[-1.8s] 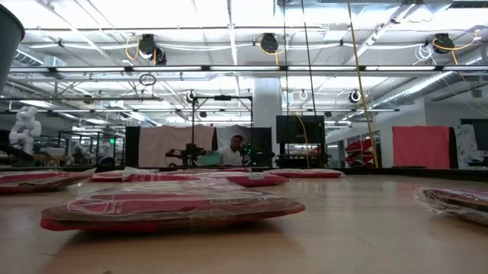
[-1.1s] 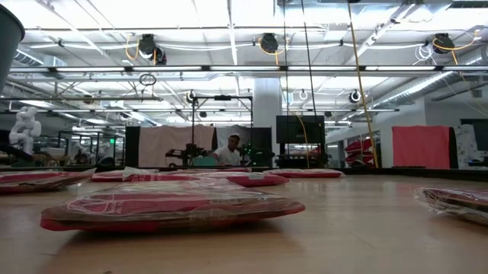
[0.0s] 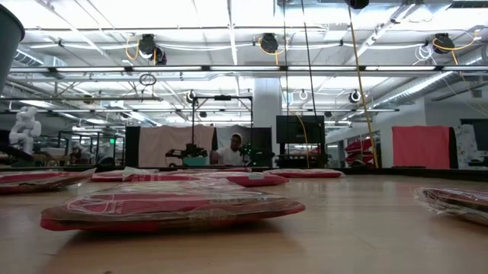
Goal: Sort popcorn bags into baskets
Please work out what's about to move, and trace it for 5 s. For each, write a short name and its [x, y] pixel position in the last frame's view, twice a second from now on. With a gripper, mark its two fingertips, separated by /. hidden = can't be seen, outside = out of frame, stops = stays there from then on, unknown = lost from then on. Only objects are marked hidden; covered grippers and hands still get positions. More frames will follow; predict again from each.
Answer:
red wrapped popcorn bag: [303, 174] [303, 174] [303, 174] [303, 174] [303, 174] [303, 174] [303, 174] [300, 173] [307, 174] [316, 175] [320, 176]
left gripper: outside outside outside outside outside [110, 72]/[159, 78] [119, 78]/[170, 82] [122, 79]/[172, 82] [120, 78]/[173, 83] [117, 77]/[175, 84] [115, 77]/[174, 84]
right gripper: outside outside outside outside outside [309, 102]/[313, 103] [311, 149]/[315, 150] [309, 171]/[313, 171] [310, 161]/[314, 161] [313, 145]/[317, 145] [325, 162]/[323, 160]

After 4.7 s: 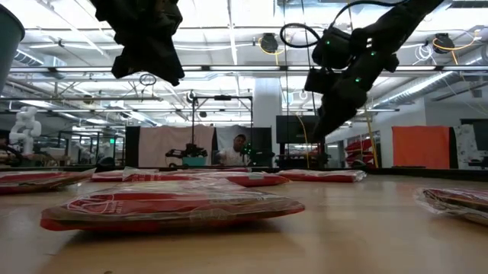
red wrapped popcorn bag: [320, 176] [320, 176] [316, 175] [317, 175] [319, 176] [319, 176] [317, 174] [311, 170] [313, 160] [314, 148] [313, 137]
left gripper: [116, 77]/[175, 84] [114, 77]/[174, 84] [112, 75]/[173, 82] [117, 74]/[174, 83] [121, 74]/[176, 84] [121, 73]/[176, 82] [120, 72]/[177, 80] [122, 72]/[180, 78] [144, 62]/[203, 58] [201, 60]/[241, 50] [270, 84]/[280, 70]
right gripper: [314, 139]/[318, 139] [332, 177]/[326, 174] [326, 176]/[323, 172] [326, 143]/[348, 142] [329, 121]/[369, 118] [337, 146]/[356, 138] [337, 167]/[331, 161] [334, 164]/[331, 160] [335, 148]/[336, 144] [337, 124]/[343, 121] [336, 102]/[350, 104]

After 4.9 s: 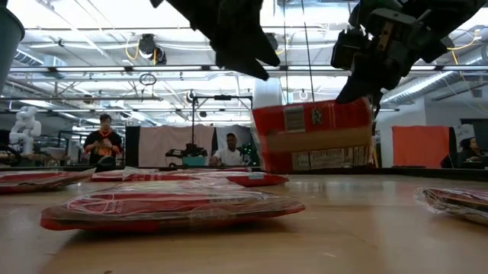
red wrapped popcorn bag: [313, 137] [311, 135] [309, 133] [289, 103] [251, 30] hidden hidden hidden hidden hidden hidden
left gripper: [266, 79]/[278, 65] [283, 102]/[289, 91] [301, 124]/[300, 117] [287, 99]/[284, 93] [247, 25]/[246, 19] outside outside outside outside outside outside
right gripper: [337, 103]/[348, 102] [333, 99]/[357, 112] [329, 95]/[366, 123] [315, 66]/[350, 107] outside outside outside outside outside outside outside

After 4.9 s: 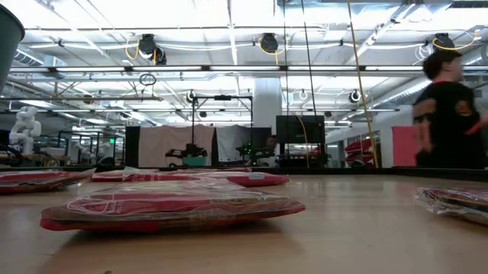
right gripper: outside outside outside outside outside outside outside outside outside [254, 12]/[308, 33] [253, 41]/[296, 60]

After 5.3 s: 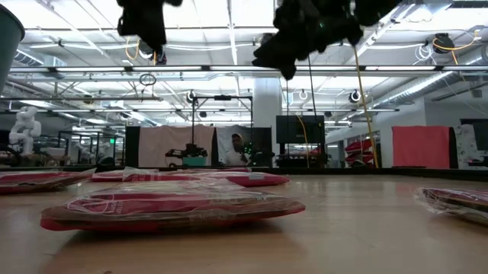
red wrapped popcorn bag: [227, 179] [227, 179] [229, 179] [246, 180] [294, 181] [332, 181] [328, 181] [314, 179] [307, 174] [319, 143] [316, 141]
left gripper: [121, 34]/[159, 54] [110, 47]/[157, 70] [112, 51]/[160, 75] [108, 65]/[157, 92] [113, 69]/[162, 96] [122, 72]/[172, 96] [141, 69]/[196, 81] [138, 67]/[193, 77] [140, 65]/[192, 78] [137, 68]/[188, 85] [146, 68]/[201, 81]
right gripper: [252, 63]/[287, 79] [256, 86]/[283, 104] [249, 146]/[254, 147] [271, 168]/[276, 167] [307, 137]/[312, 136] [334, 125]/[337, 123] [327, 173]/[321, 170] [316, 174]/[309, 171] [307, 167]/[303, 164] [317, 129]/[315, 126] [314, 123]/[312, 120]

